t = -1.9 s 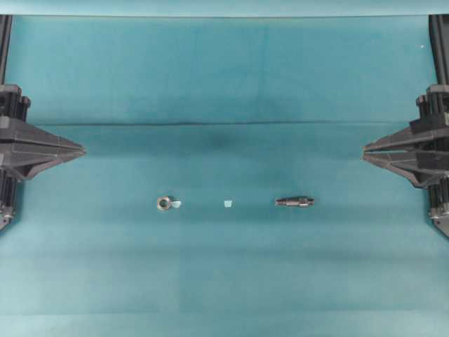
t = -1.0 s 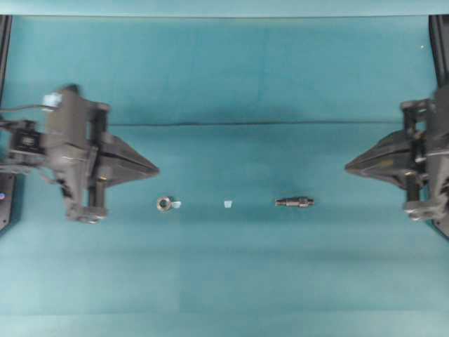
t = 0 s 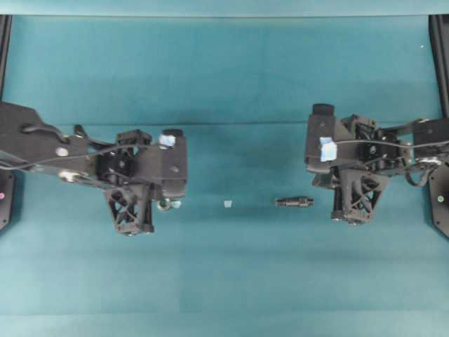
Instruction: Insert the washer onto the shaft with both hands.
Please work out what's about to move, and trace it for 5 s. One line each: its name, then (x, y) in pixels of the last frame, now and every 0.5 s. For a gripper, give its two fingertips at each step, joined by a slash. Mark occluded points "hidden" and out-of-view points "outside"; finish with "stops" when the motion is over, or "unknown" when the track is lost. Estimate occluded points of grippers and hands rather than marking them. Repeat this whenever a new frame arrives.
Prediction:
robot's left gripper: (169, 194)/(169, 195) (170, 201)/(170, 202) (171, 202)/(171, 203) (173, 182)/(171, 225) (169, 184)/(168, 225) (167, 180)/(167, 220) (169, 182)/(169, 221) stops
robot's right gripper: (315, 181)/(315, 181) (313, 185)/(313, 185) (307, 186)/(307, 185) (307, 215)/(307, 169) (305, 219)/(304, 173) (304, 221)/(302, 176) (301, 222)/(300, 177) (300, 223)/(298, 179) (302, 219)/(301, 176) stops

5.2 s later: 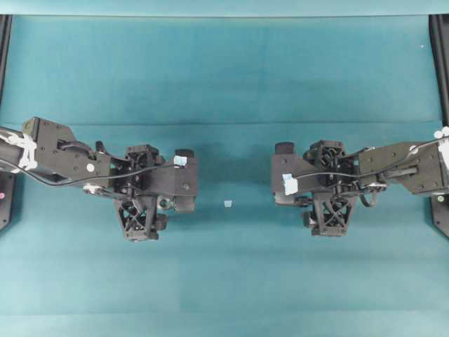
robot's left gripper: (169, 185)/(168, 224) (169, 186)/(168, 225) (168, 186)/(167, 225) (168, 187)/(167, 225) (168, 187)/(166, 225) (168, 187)/(166, 225) (167, 194)/(167, 218) (167, 195)/(167, 217) stops
robot's right gripper: (302, 220)/(301, 177) (302, 220)/(301, 177) (302, 220)/(301, 177) (302, 220)/(301, 177) (302, 220)/(301, 177) (302, 220)/(301, 178) (301, 214)/(300, 183) (301, 212)/(301, 186) (301, 203)/(301, 195) stops

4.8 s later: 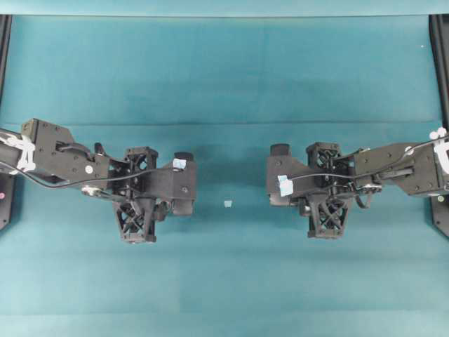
metal washer: (164, 204) (164, 204) (167, 205) (174, 206) (189, 204) (199, 201) (208, 197) (216, 193) (226, 193) (234, 196) (239, 199)
dark metal shaft: (291, 201) (291, 201) (293, 197) (292, 198) (288, 202) (286, 201) (283, 201) (279, 202) (276, 201) (274, 200) (271, 201)
robot's left gripper: (167, 198)/(167, 214) (167, 198)/(167, 214) (171, 196)/(171, 212) (183, 196)/(182, 213) (193, 196)/(192, 214) (203, 191)/(203, 209) (207, 189)/(207, 207) (215, 182)/(216, 200) (227, 185)/(227, 203) (236, 187)/(237, 205) (239, 189)/(239, 207)
robot's right gripper: (299, 201)/(299, 197) (299, 201)/(299, 197) (297, 197)/(297, 193) (298, 199)/(298, 195) (293, 203)/(292, 199) (290, 202)/(290, 198) (289, 202)/(289, 198) (285, 205)/(285, 201) (281, 204)/(281, 200) (280, 202)/(280, 198) (276, 203)/(276, 199)

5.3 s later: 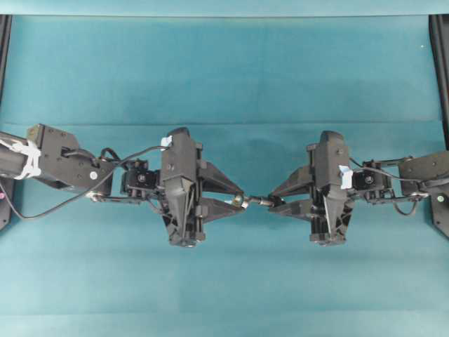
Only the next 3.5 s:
metal washer: (241, 201) (247, 201) (252, 203) (255, 203) (259, 202) stops
robot's left gripper: (241, 192)/(242, 210) (248, 193)/(249, 211) (252, 194)/(253, 211) (257, 194)/(258, 212) (260, 194)/(261, 212) (262, 195)/(263, 213) (264, 188)/(266, 214) unknown

